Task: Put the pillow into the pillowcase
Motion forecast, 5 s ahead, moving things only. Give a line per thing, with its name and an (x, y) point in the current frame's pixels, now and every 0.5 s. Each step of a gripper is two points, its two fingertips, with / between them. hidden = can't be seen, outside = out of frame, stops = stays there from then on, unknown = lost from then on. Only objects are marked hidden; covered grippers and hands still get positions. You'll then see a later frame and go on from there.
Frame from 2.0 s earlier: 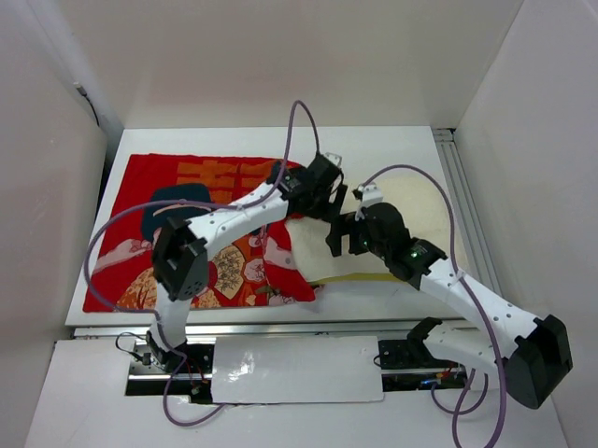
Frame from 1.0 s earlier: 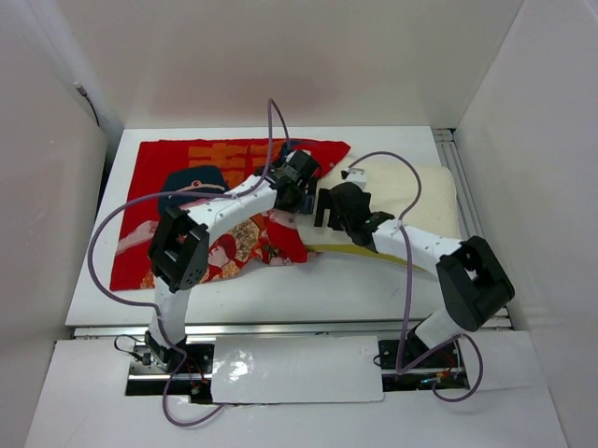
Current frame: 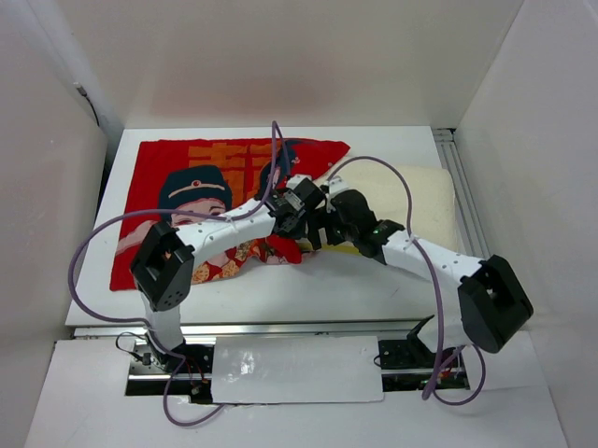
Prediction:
cream pillow with yellow edge: (373, 214) (362, 217) (358, 216) (360, 213) (363, 209) (370, 201) (367, 209) stops
robot's left gripper: (293, 234)/(293, 234) (283, 234)/(283, 235) (281, 245)/(290, 247) (270, 245)/(293, 247) (295, 247)/(295, 247) (350, 288)/(350, 288) (295, 239)/(311, 241) (275, 203)/(291, 203) (281, 200)/(284, 201) (283, 199)/(283, 199) (313, 214)/(313, 214)
robot's right gripper: (308, 236)/(335, 226) (298, 228)/(298, 228) (305, 214)/(305, 214) (307, 210)/(307, 210) (307, 209)/(307, 209) (319, 193)/(319, 193) (317, 210)/(317, 210) (317, 211)/(317, 211) (316, 211)/(316, 211) (316, 211)/(316, 211) (317, 204)/(317, 204)

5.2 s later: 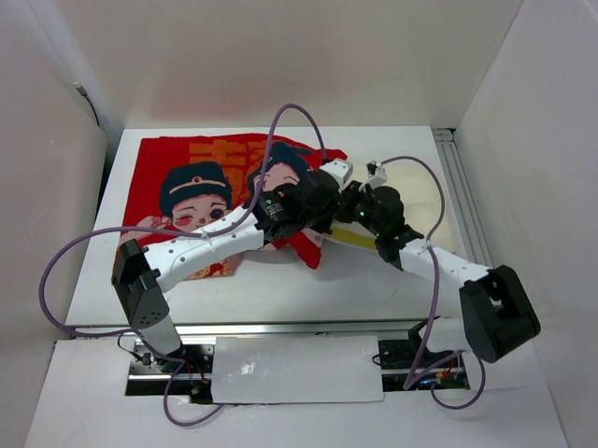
red cartoon-print pillowcase: (225, 203) (228, 210) (230, 215) (231, 217) (233, 218) (233, 218) (227, 220) (216, 223) (210, 226) stops
cream pillow with yellow edge: (372, 210) (363, 217) (355, 222) (357, 223) (360, 224) (360, 223) (344, 222) (317, 226) (304, 231) stops
robot's left gripper: (332, 219)/(332, 219) (351, 229)/(351, 229) (345, 235)/(345, 235) (331, 231)/(345, 239) (329, 171)/(357, 179) (337, 187)/(342, 189) (346, 185)/(346, 185) (355, 176)/(355, 176) (346, 187)/(348, 188) (312, 180)/(341, 189) (266, 287)/(296, 295)
robot's right gripper: (321, 200)/(321, 200) (306, 214)/(306, 214) (311, 216)/(331, 219) (370, 207)/(396, 224) (391, 174)/(416, 192) (383, 184)/(406, 199) (377, 197)/(377, 197) (345, 196)/(345, 196) (331, 201)/(342, 206) (354, 200)/(380, 207) (309, 273)/(335, 257)

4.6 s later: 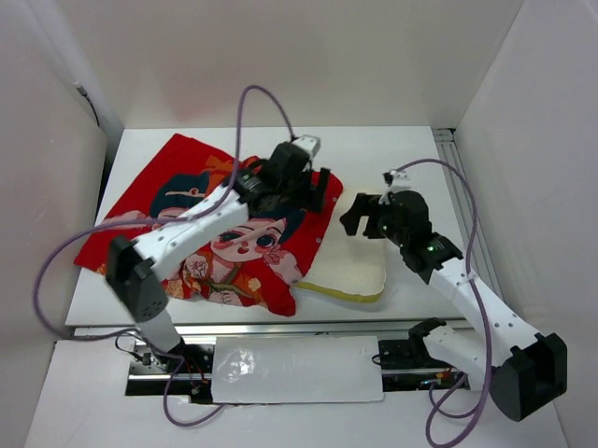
red cartoon-print pillowcase: (208, 227) (208, 227) (208, 227) (205, 222) (204, 220) (210, 225) (197, 239) (194, 246) (193, 248) stops
cream pillow with yellow edge: (302, 232) (302, 232) (302, 232) (298, 236) (294, 230) (280, 225) (269, 227) (265, 231) (264, 233) (264, 233) (253, 237)
robot's left gripper: (293, 195)/(323, 203) (267, 303)/(298, 311) (272, 303)/(290, 302) (267, 279)/(267, 279) (273, 281)/(273, 281) (316, 267)/(316, 267) (306, 270)/(319, 280) (285, 216)/(318, 224) (283, 196)/(311, 200) (287, 211)/(287, 211) (295, 180)/(295, 180)
robot's right gripper: (340, 218)/(367, 218) (310, 284)/(335, 266) (314, 272)/(342, 259) (306, 288)/(329, 267) (307, 261)/(307, 261) (295, 222)/(295, 222) (276, 230)/(289, 224) (333, 211)/(360, 219) (351, 191)/(377, 203) (324, 198)/(347, 204) (301, 215)/(301, 215)

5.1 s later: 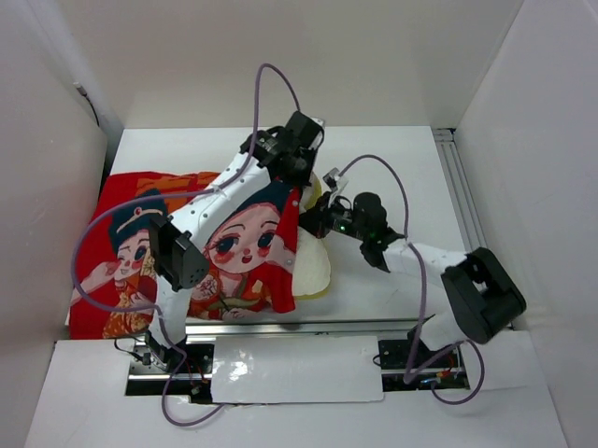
red cartoon-print pillowcase: (187, 250) (204, 238) (214, 242) (222, 241) (225, 239) (228, 226) (231, 214) (231, 213) (230, 213) (230, 212) (223, 213)
cream pillow with yellow edge: (248, 240) (252, 235) (257, 241) hidden (263, 238) (265, 226) (267, 214) (267, 214) (265, 214) (263, 215) hidden
robot's left gripper: (306, 184)/(306, 184) (342, 200)/(342, 200) (339, 201)/(340, 202) (301, 214)/(331, 223) (238, 257)/(268, 254) (246, 233)/(274, 232) (280, 231)/(309, 240) (299, 292)/(329, 299) (317, 292)/(317, 292) (318, 279)/(318, 279) (328, 272)/(328, 272)
robot's right gripper: (293, 218)/(293, 218) (291, 202)/(293, 202) (322, 211)/(344, 218) (364, 217)/(386, 232) (346, 242)/(369, 249) (344, 237)/(367, 243) (359, 227)/(381, 238) (362, 243)/(384, 255) (355, 248)/(375, 255) (328, 261)/(334, 260) (296, 225)/(296, 225)

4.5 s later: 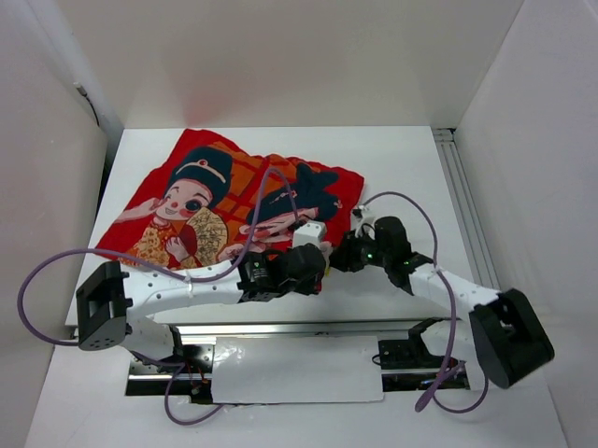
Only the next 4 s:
red cartoon-print pillowcase: (230, 212) (223, 213) (217, 214) (222, 219) (231, 224) (231, 224) (233, 225) (252, 224) (267, 222)
robot's left gripper: (318, 280)/(318, 280) (329, 270)/(329, 270) (323, 267)/(323, 267) (328, 275)/(350, 300) (283, 226)/(315, 235) (184, 227)/(212, 212) (172, 253)/(195, 234) (180, 259)/(200, 237) (141, 220)/(161, 193)
robot's right gripper: (325, 260)/(329, 259) (294, 223)/(294, 223) (267, 217)/(268, 216) (339, 220)/(362, 227) (377, 244)/(397, 256) (328, 240)/(351, 237) (332, 265)/(332, 265) (356, 252)/(356, 252) (388, 205)/(413, 215)

